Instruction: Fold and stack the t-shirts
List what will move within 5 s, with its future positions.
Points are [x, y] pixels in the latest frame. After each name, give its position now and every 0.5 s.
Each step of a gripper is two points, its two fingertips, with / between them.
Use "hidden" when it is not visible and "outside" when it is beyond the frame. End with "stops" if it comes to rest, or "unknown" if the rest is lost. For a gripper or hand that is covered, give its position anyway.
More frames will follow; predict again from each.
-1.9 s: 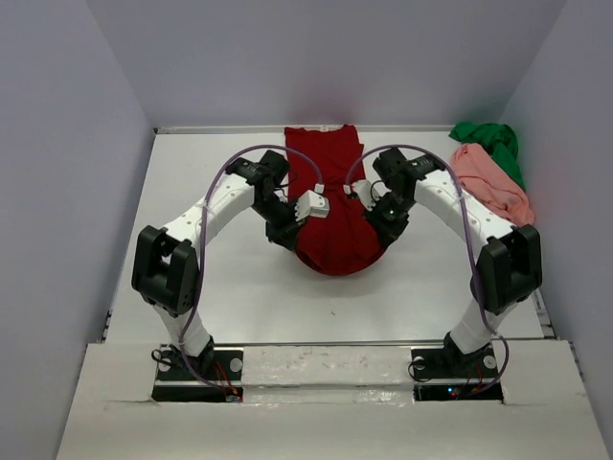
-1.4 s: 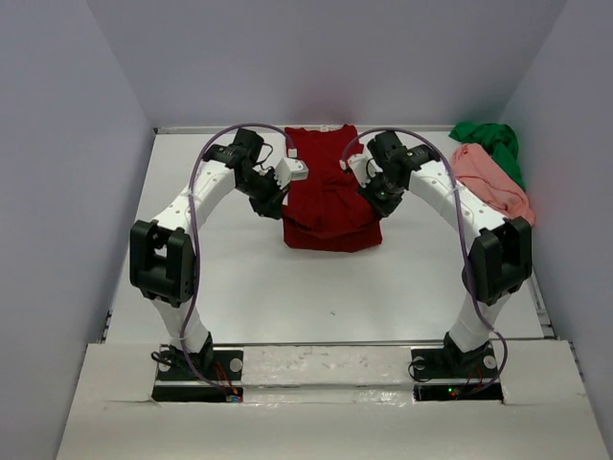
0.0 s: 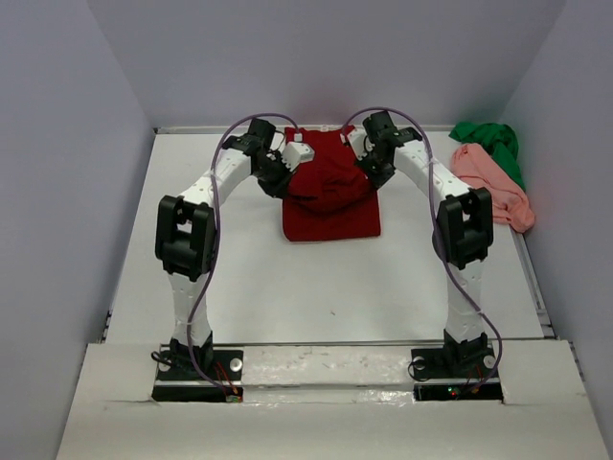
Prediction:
robot's left gripper: [286, 197]/[286, 197] [287, 199]/[287, 199] [281, 184]/[291, 197] [257, 150]/[262, 156] [239, 197]/[239, 197] [232, 193]/[232, 193] stops
robot's right gripper: [379, 185]/[379, 185] [376, 186]/[376, 186] [364, 188]/[383, 169] [375, 163]/[396, 144] [357, 183]/[368, 173] [349, 197]/[359, 187] [353, 197]/[353, 197] [354, 192]/[354, 192] [350, 176]/[350, 176] [347, 169]/[347, 169] [342, 185]/[358, 164]

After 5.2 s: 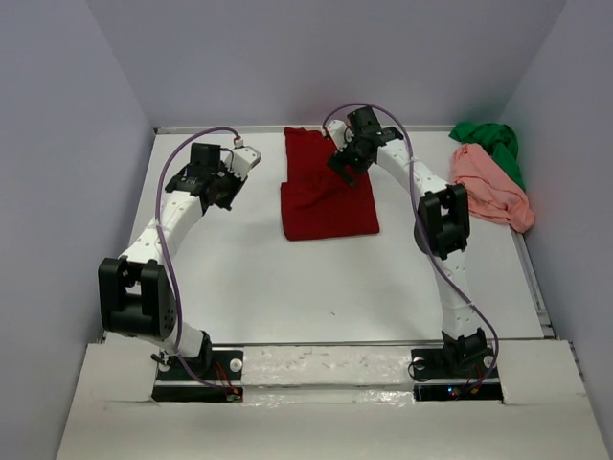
robot's left gripper: [233, 196]/[233, 196] [248, 203]/[256, 210] [266, 223]/[282, 234] [272, 222]/[285, 227] [271, 221]/[283, 223] [283, 234]/[293, 236] [284, 233]/[293, 235] [298, 237]/[298, 237] [298, 237]/[298, 237] [296, 237]/[296, 237] [294, 227]/[294, 227]
robot's right gripper: [345, 181]/[362, 159] [365, 189]/[385, 167] [374, 216]/[397, 196] [386, 212]/[413, 197] [377, 215]/[402, 204] [371, 218]/[390, 211] [369, 223]/[386, 217] [370, 226]/[386, 221] [369, 233]/[382, 228] [374, 232]/[374, 232] [381, 237]/[381, 237]

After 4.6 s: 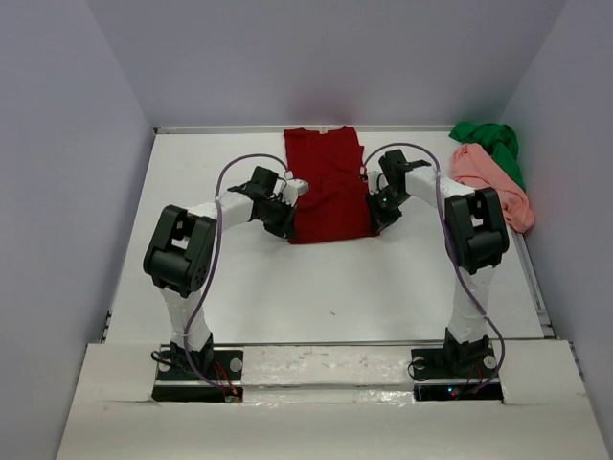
red t-shirt: [329, 187] [333, 192] [337, 204] [339, 213] [337, 213] [332, 204] [331, 193] [330, 182] stops
robot's left gripper: [295, 238]/[295, 238] [294, 226]/[294, 226] [290, 243]/[290, 243] [290, 254]/[290, 254] [294, 233]/[294, 233] [289, 196]/[289, 196] [290, 190]/[290, 190] [290, 170]/[290, 170] [261, 151]/[285, 165] [229, 167]/[255, 188] [218, 205]/[243, 224]
robot's right gripper: [374, 234]/[374, 234] [384, 234]/[384, 234] [393, 239]/[393, 239] [397, 249]/[397, 249] [391, 233]/[391, 233] [379, 204]/[379, 204] [374, 187]/[374, 187] [375, 167]/[375, 167] [368, 171]/[391, 157] [381, 197]/[403, 182] [389, 239]/[408, 225]

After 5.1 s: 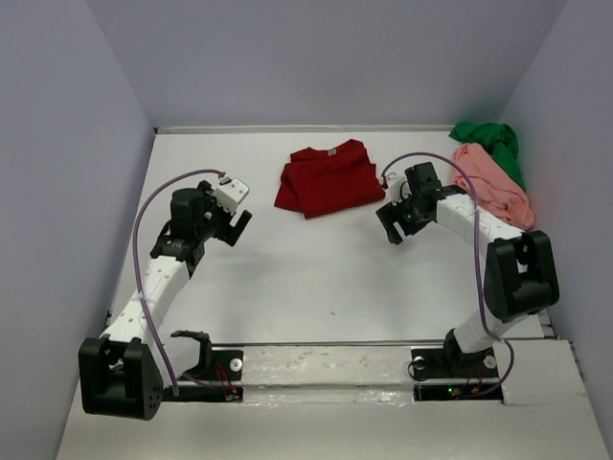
robot's left gripper: [215, 204]/[241, 223] [219, 218]/[244, 236] [222, 226]/[246, 244] [204, 223]/[231, 239] [204, 224]/[230, 240] [205, 224]/[231, 241] [208, 224]/[233, 241] [196, 220]/[224, 234] [195, 220]/[223, 233] [195, 220]/[223, 233] [208, 214]/[234, 226]
robot's right gripper: [390, 240]/[410, 226] [399, 231]/[423, 216] [390, 188]/[415, 173] [366, 165]/[366, 165] [347, 169]/[347, 169] [346, 179]/[347, 178] [333, 184]/[343, 170] [316, 217]/[324, 197] [309, 222]/[316, 201] [309, 223]/[313, 207] [314, 213]/[314, 213]

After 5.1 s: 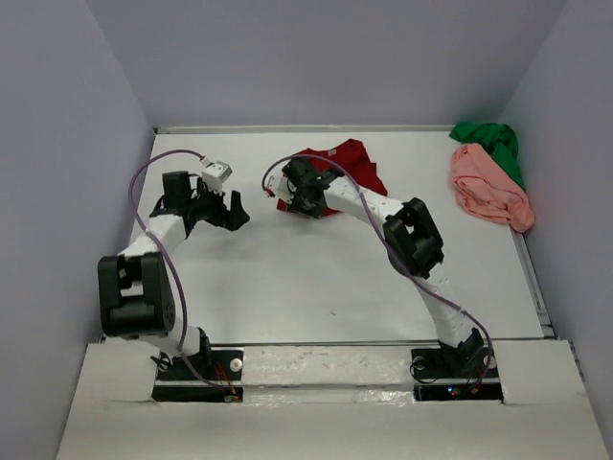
red t-shirt: [331, 179] [329, 184] [330, 184] [332, 184] [333, 184] [333, 188] [294, 185] [234, 187] [183, 192] [171, 190] [168, 190]
robot's left gripper: [227, 207]/[249, 217] [258, 208]/[271, 205] [293, 209]/[303, 202] [295, 201]/[305, 191] [311, 199]/[318, 192] [313, 203]/[314, 203] [265, 191]/[266, 191] [206, 195]/[207, 195] [148, 196]/[150, 197] [139, 194]/[141, 194] [115, 160]/[136, 166]
robot's right gripper: [314, 210]/[314, 210] [316, 203]/[316, 203] [316, 206]/[316, 206] [316, 207]/[316, 206] [317, 209]/[317, 209] [315, 216]/[319, 206] [327, 219]/[339, 188] [372, 238]/[388, 211] stops

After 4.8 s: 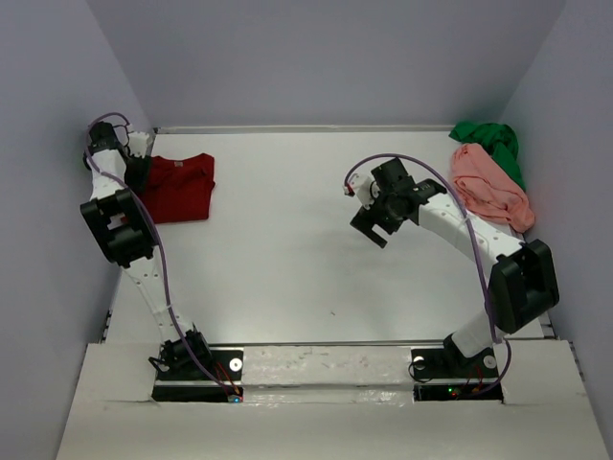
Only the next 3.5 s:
robot's left gripper: [130, 186]/[146, 190] [67, 102]/[102, 113] [143, 189]/[143, 189] [135, 169]/[135, 169] [136, 174]/[136, 174] [140, 178]/[140, 178] [143, 131]/[146, 131] [196, 173]/[226, 184]
robot's right gripper: [374, 240]/[391, 214] [374, 242]/[391, 216] [375, 244]/[388, 225] [376, 252]/[386, 236] [375, 253]/[383, 241] [375, 255]/[384, 241] [406, 222]/[431, 204] [423, 230]/[453, 217]

